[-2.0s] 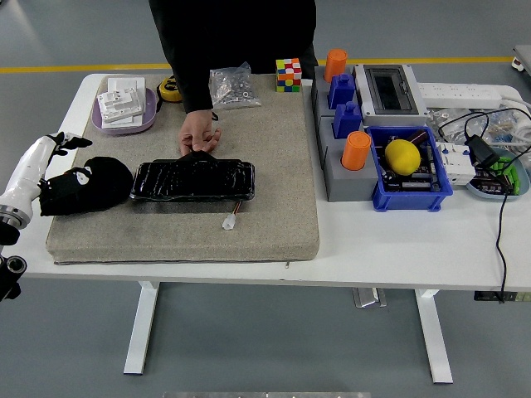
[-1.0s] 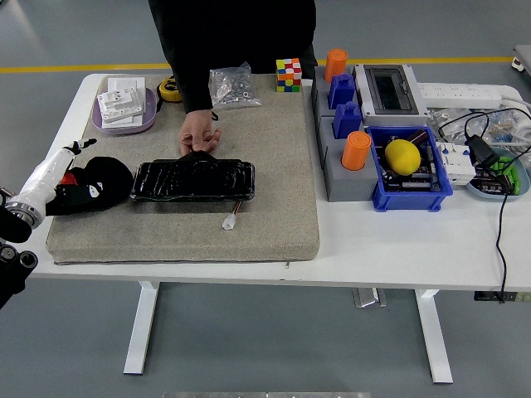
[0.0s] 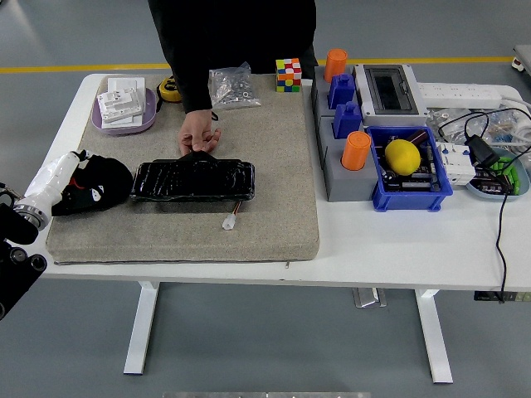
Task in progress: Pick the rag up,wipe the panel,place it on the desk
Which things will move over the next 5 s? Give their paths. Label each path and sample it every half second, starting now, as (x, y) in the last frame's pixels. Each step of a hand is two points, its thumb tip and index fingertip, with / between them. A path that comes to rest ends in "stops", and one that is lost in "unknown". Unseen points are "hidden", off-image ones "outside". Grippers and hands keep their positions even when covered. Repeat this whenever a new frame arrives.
black rag: (87, 187) (88, 188) (88, 192) (85, 192) (81, 183) (85, 171) (97, 161) (116, 164) (137, 170) (165, 173) (191, 175)
white robot hand: (93, 158)/(80, 176) (92, 162)/(82, 179) (87, 167)/(80, 182) (80, 166)/(75, 180) (73, 157)/(70, 171) (76, 144)/(74, 159) (87, 133)/(86, 149) (107, 136)/(105, 152) (132, 143)/(128, 159) (166, 144)/(160, 161) (195, 146)/(187, 163)

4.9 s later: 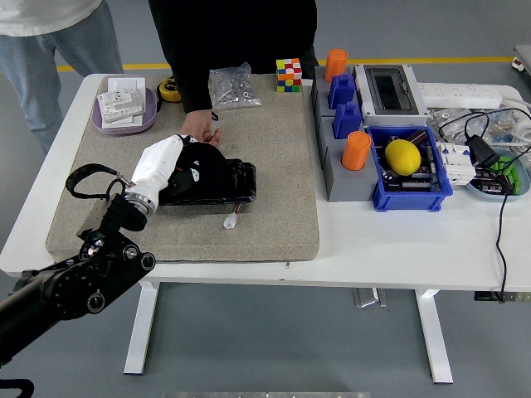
black rag: (186, 174) (213, 177) (228, 178) (217, 176) (191, 173) (159, 169) (137, 165) (135, 164) (161, 167) (194, 172) (217, 174)
white robot hand: (189, 145)/(182, 163) (221, 150)/(210, 167) (238, 152)/(225, 168) (226, 149)/(215, 166) (198, 145)/(189, 163) (162, 141)/(154, 158) (136, 137)/(130, 154) (134, 137)/(129, 153) (163, 139)/(156, 157) (201, 143)/(191, 160) (226, 145)/(215, 163)
human hand, bystander's on the left: outside outside outside outside (21, 16)/(28, 20) (7, 26)/(15, 29) (7, 29)/(14, 32) stops

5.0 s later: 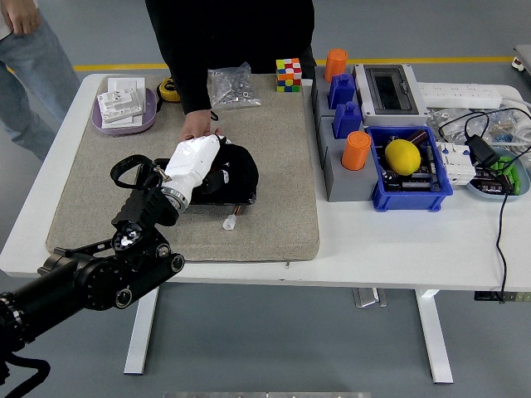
black rag: (217, 174) (231, 182) (211, 177) (180, 172) (150, 168) (130, 167) (150, 168) (183, 172) (204, 181) (221, 188) (212, 182)
white robot hand: (226, 145)/(215, 163) (243, 153)/(231, 170) (221, 148)/(210, 166) (187, 144)/(178, 162) (154, 140)/(146, 158) (131, 140)/(125, 158) (154, 140)/(146, 158) (190, 144)/(180, 162) (215, 153)/(203, 170) (236, 159)/(222, 176) (224, 153)/(211, 171)
human hand, bystander's on the left: (10, 28)/(17, 33) (11, 29)/(17, 34) (11, 30)/(17, 35) (11, 30)/(17, 35) (11, 30)/(18, 35) (11, 30)/(18, 36) (11, 29)/(19, 35) (12, 29)/(20, 35) (12, 24)/(19, 30) (24, 19)/(30, 24) (35, 10)/(40, 14)

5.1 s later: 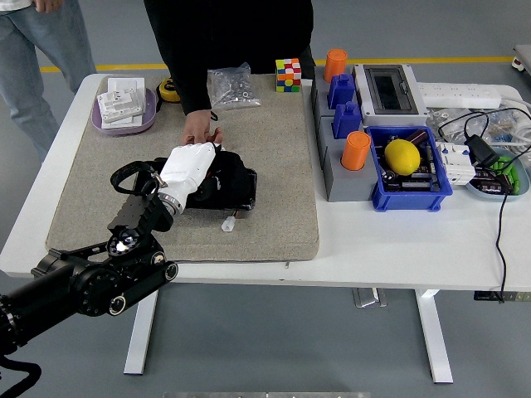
black rag: (208, 180) (178, 175) (149, 171) (128, 170) (101, 166) (76, 172) (78, 183) stops
white robot hand: (220, 152)/(207, 169) (189, 147)/(178, 164) (156, 144)/(146, 161) (127, 143)/(121, 160) (96, 140)/(93, 156) (66, 148)/(66, 163) (66, 161)/(68, 175) (71, 161)/(72, 176) (70, 160)/(71, 175) (69, 158)/(70, 174) (71, 154)/(69, 170)

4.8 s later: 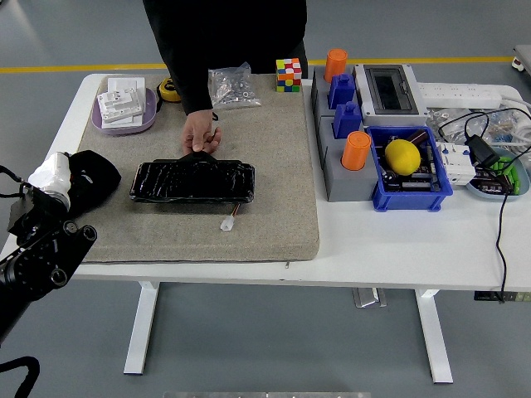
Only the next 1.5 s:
white robot hand: (70, 158)/(71, 174) (72, 148)/(67, 164) (73, 140)/(62, 156) (68, 142)/(55, 158)

